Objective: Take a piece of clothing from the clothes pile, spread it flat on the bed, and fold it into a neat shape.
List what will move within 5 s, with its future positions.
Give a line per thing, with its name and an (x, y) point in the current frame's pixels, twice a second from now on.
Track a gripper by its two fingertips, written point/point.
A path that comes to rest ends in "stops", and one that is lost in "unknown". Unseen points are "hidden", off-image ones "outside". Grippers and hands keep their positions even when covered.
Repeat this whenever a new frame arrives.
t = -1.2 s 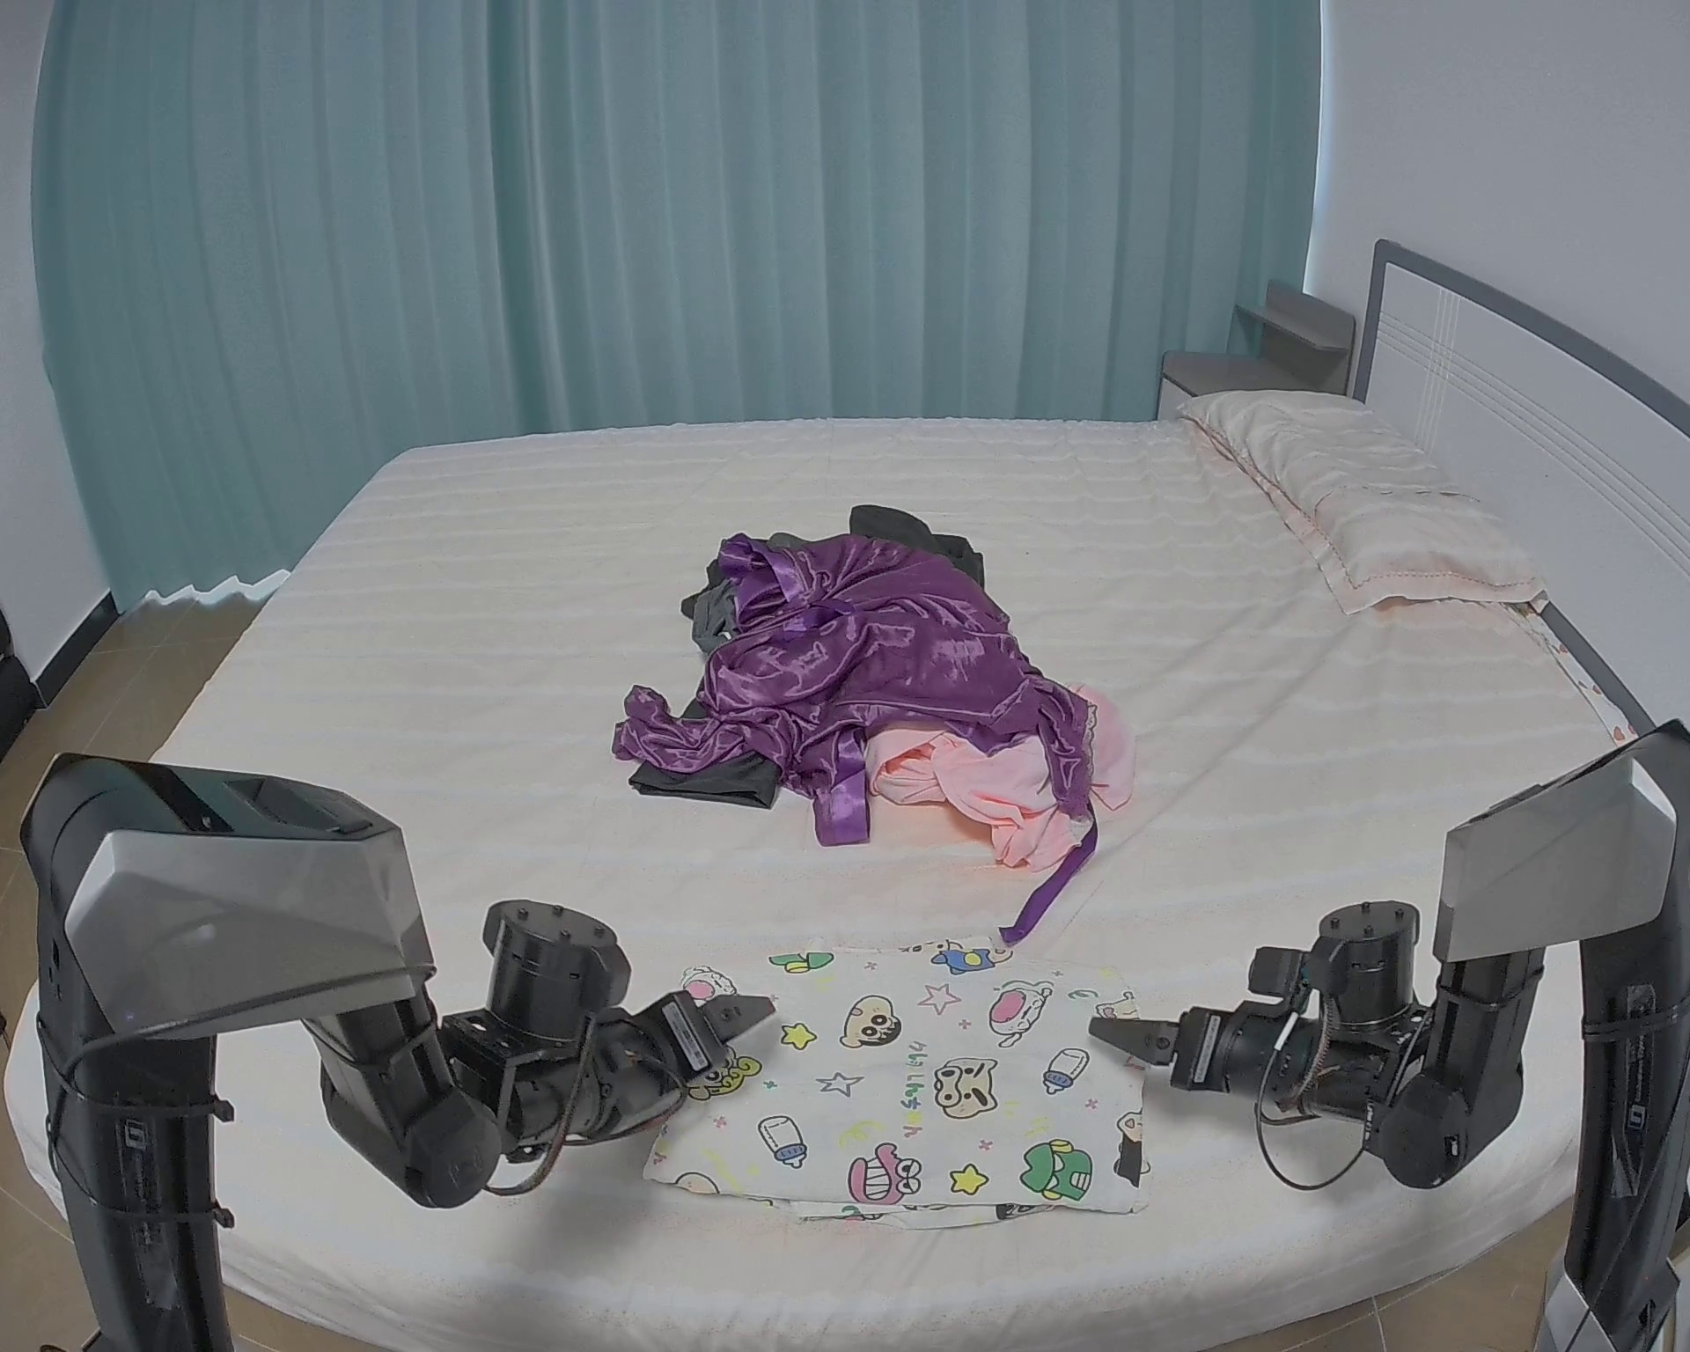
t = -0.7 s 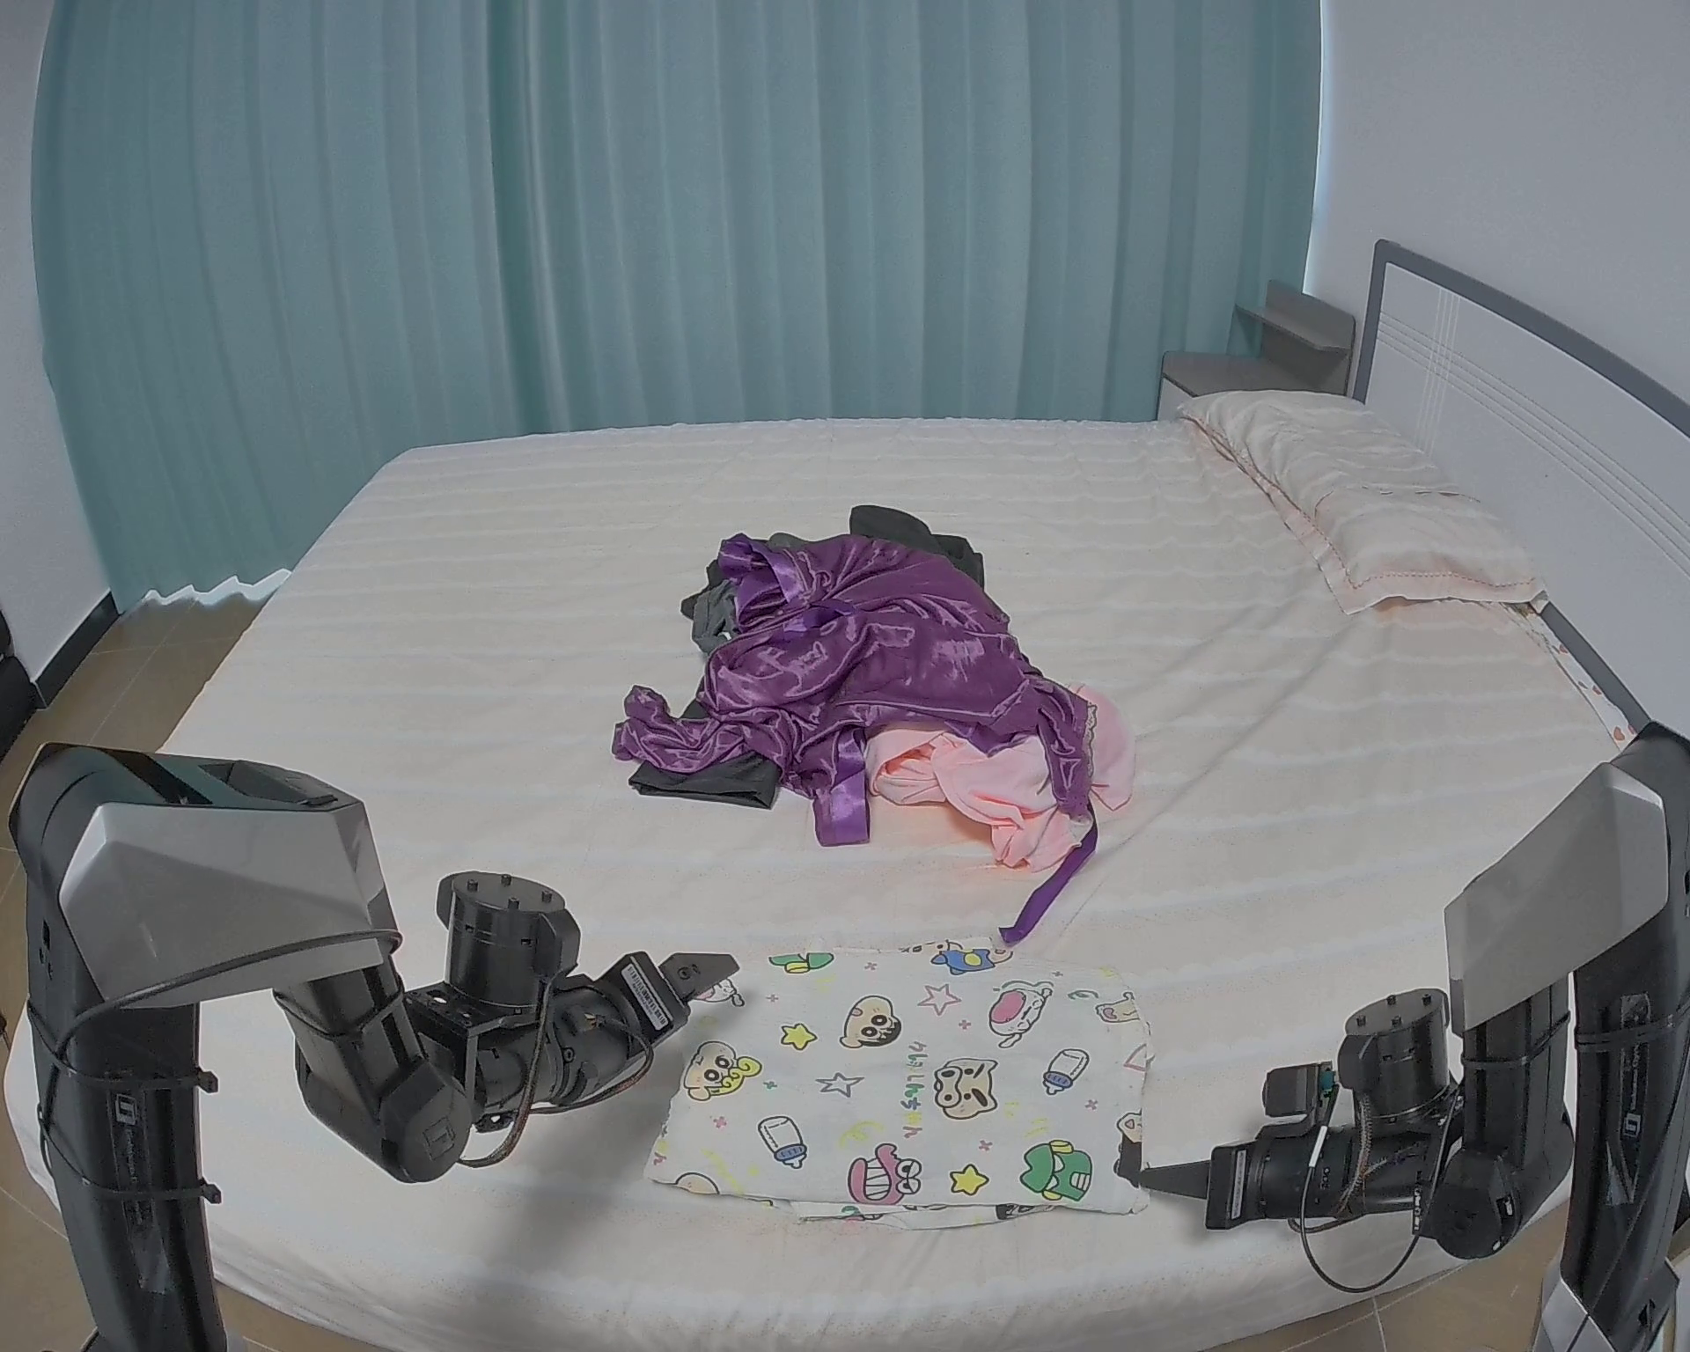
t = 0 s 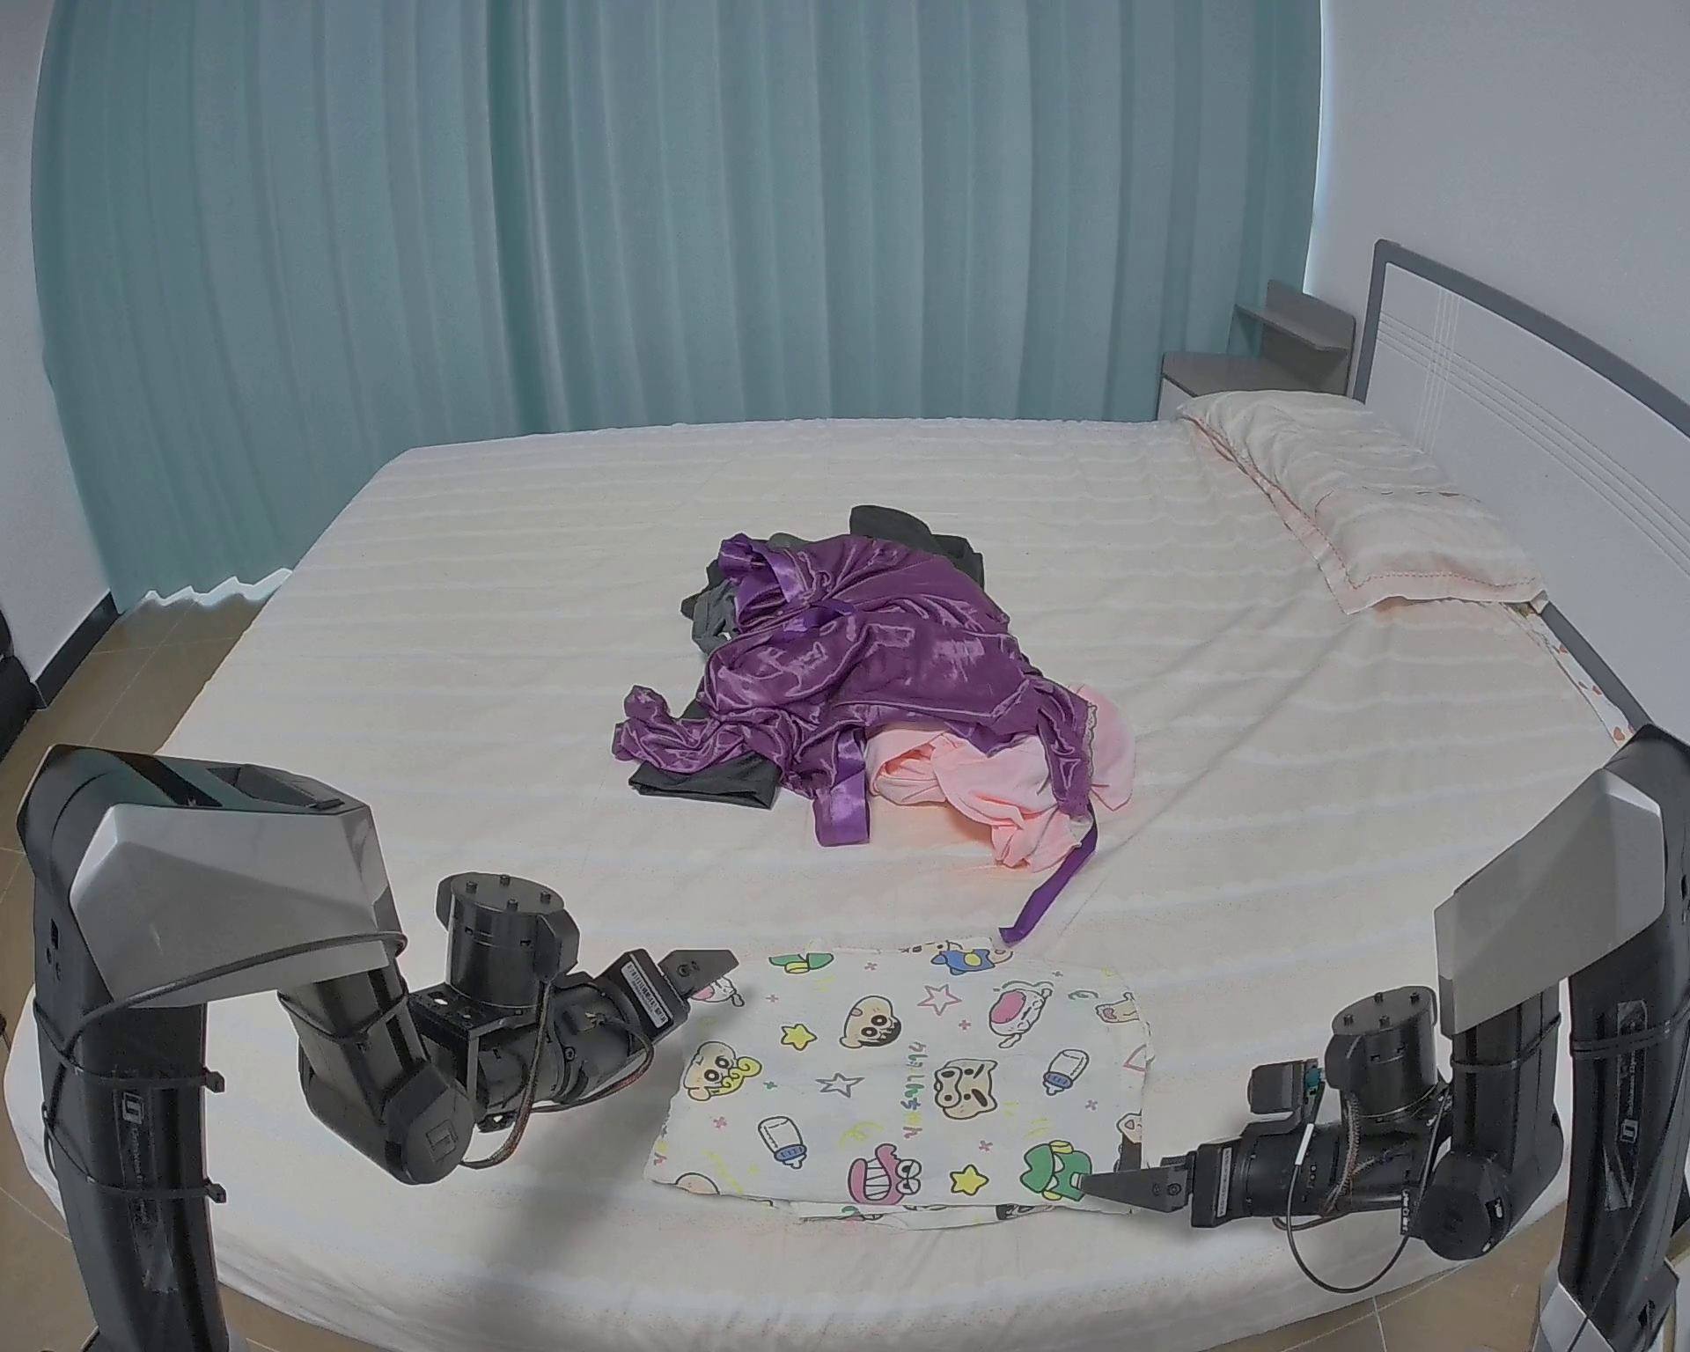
robot's left gripper: (645, 1031)/(729, 966) (644, 1035)/(728, 970) (669, 1002)/(743, 915) (713, 1053)/(805, 974) (701, 1080)/(804, 1015) (693, 1022)/(784, 948) (664, 995)/(742, 913) (659, 998)/(736, 916) (655, 996)/(732, 915) (545, 895)/(635, 822) (335, 817)/(428, 727)
robot's right gripper: (1082, 1180)/(1160, 1163) (1129, 1196)/(1132, 1194) (1110, 1205)/(1173, 1187) (1101, 1213)/(1182, 1188) (1109, 1189)/(1188, 1168) (1101, 991)/(1172, 998) (1043, 955)/(1111, 974) (1087, 932)/(1089, 933) (1077, 911)/(1123, 939) (1167, 786)/(1236, 841) (1341, 800)/(1400, 861)

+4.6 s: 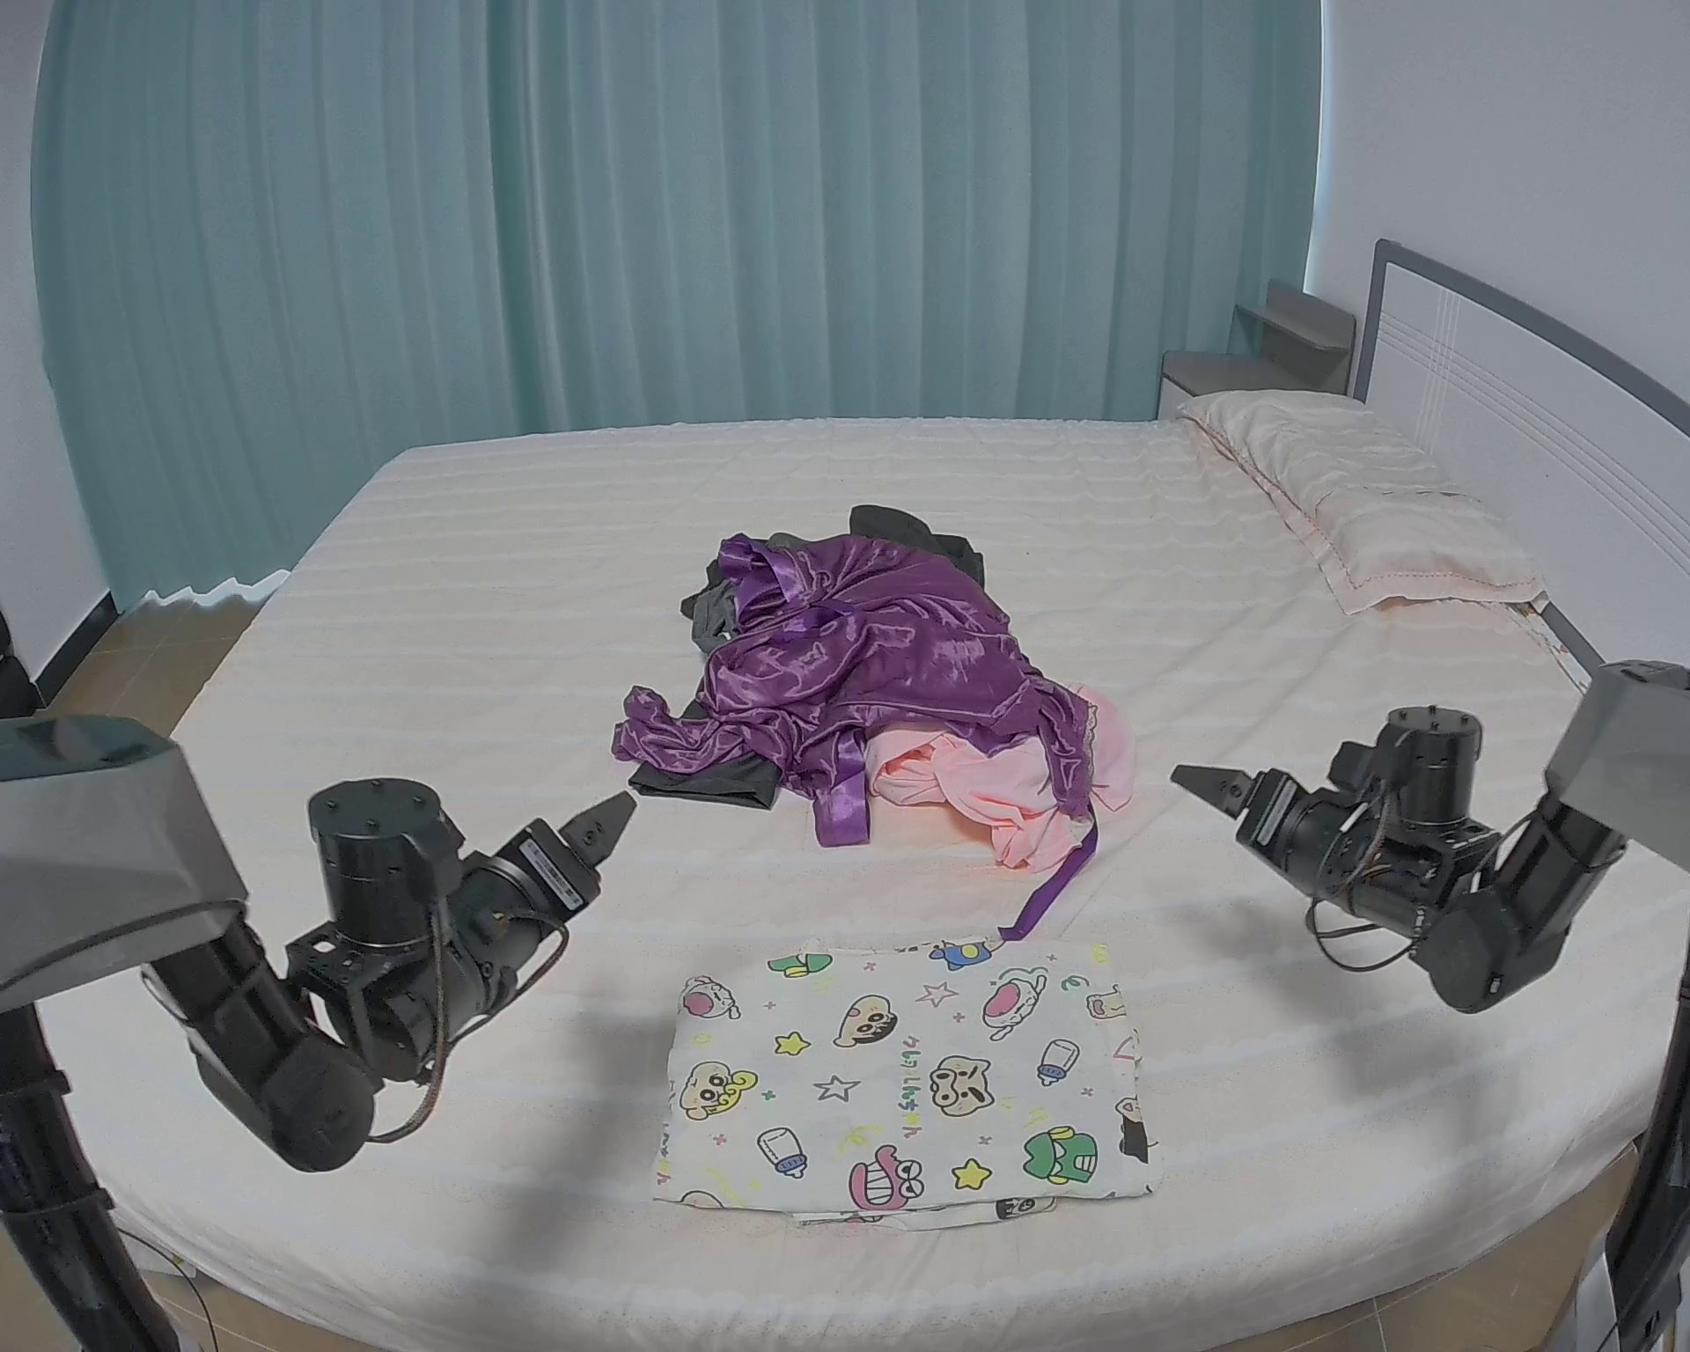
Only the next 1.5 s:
robot's left gripper: (509, 866)/(601, 790) (282, 826)/(372, 734) (97, 912)/(175, 842) outside
robot's right gripper: (1195, 762)/(1264, 820) (1385, 845)/(1438, 902) (1504, 1053)/(1551, 1059) (1543, 1169)/(1639, 1084)

